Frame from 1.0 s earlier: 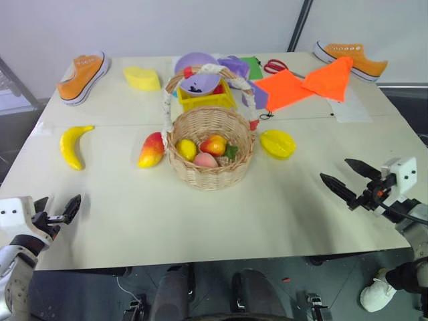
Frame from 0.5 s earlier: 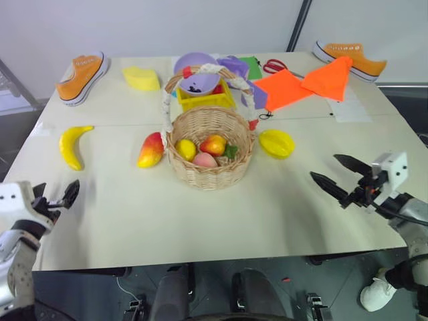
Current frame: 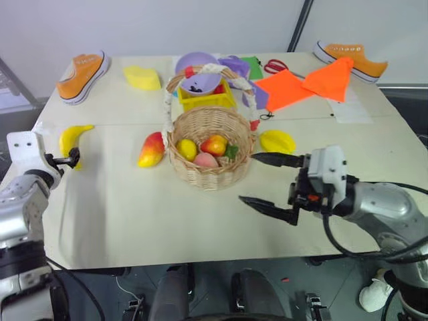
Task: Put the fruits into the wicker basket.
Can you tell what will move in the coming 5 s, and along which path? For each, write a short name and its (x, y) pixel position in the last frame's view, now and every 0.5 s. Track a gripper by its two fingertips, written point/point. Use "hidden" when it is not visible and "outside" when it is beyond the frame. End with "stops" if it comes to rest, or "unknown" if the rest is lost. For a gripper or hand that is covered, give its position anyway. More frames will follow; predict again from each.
yellow banana: (73, 144) (73, 144) (66, 134) (144, 139) (209, 134) (206, 148) stops
red and yellow mango: (152, 150) (152, 150) (152, 150) (152, 150) (152, 150) (152, 150) (152, 150) (152, 150) (151, 140) (197, 138) (226, 142)
left gripper: (44, 150)/(77, 148) (52, 147)/(86, 146) (54, 144)/(67, 143) (123, 143)/(140, 151) (193, 122)/(205, 139) (136, 128)/(158, 143) (133, 130)/(157, 140) (147, 139)/(167, 149) (145, 130)/(164, 142) (183, 121)/(203, 142) (203, 124)/(221, 150)
right gripper: (250, 156)/(238, 196) (237, 161)/(226, 203) (238, 163)/(227, 204) (245, 148)/(233, 188) (245, 146)/(233, 184) (249, 140)/(234, 179) (237, 132)/(223, 176) (235, 135)/(219, 179) (236, 140)/(221, 181) (251, 138)/(234, 173) (272, 134)/(253, 157)

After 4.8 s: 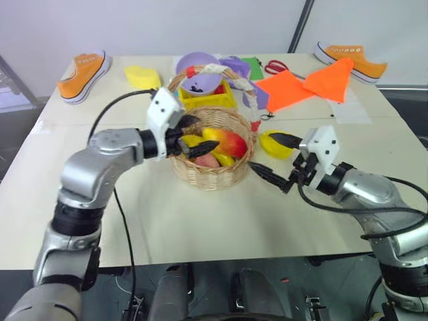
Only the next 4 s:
yellow banana: (206, 148) (206, 148) (206, 148) (206, 148) (206, 148) (205, 144) (212, 141) (264, 133) (342, 125)
red and yellow mango: (225, 142) (228, 140) (231, 138) (232, 138) (232, 137) (232, 136) (240, 134) (294, 133) (373, 132)
yellow starfruit: (277, 144) (276, 144) (275, 144) (245, 141) (215, 138) (215, 146) (226, 143) (276, 137) (348, 130)
wicker basket: (210, 136) (210, 136) (210, 136) (210, 135) (209, 135) (208, 134) (218, 131) (272, 126) (350, 121)
left gripper: (200, 119)/(219, 142) (207, 132)/(223, 162) (212, 141)/(225, 175) (189, 136)/(204, 167) (166, 131)/(183, 158) (171, 131)/(188, 158) (180, 133)/(196, 161) (185, 132)/(201, 159) (188, 129)/(205, 155)
right gripper: (268, 134)/(247, 162) (278, 134)/(261, 150) (285, 134)/(272, 140) (257, 124)/(241, 137) (228, 114)/(210, 134) (252, 106)/(228, 132) (274, 107)/(256, 119) (321, 110)/(307, 114) (395, 115)/(381, 119)

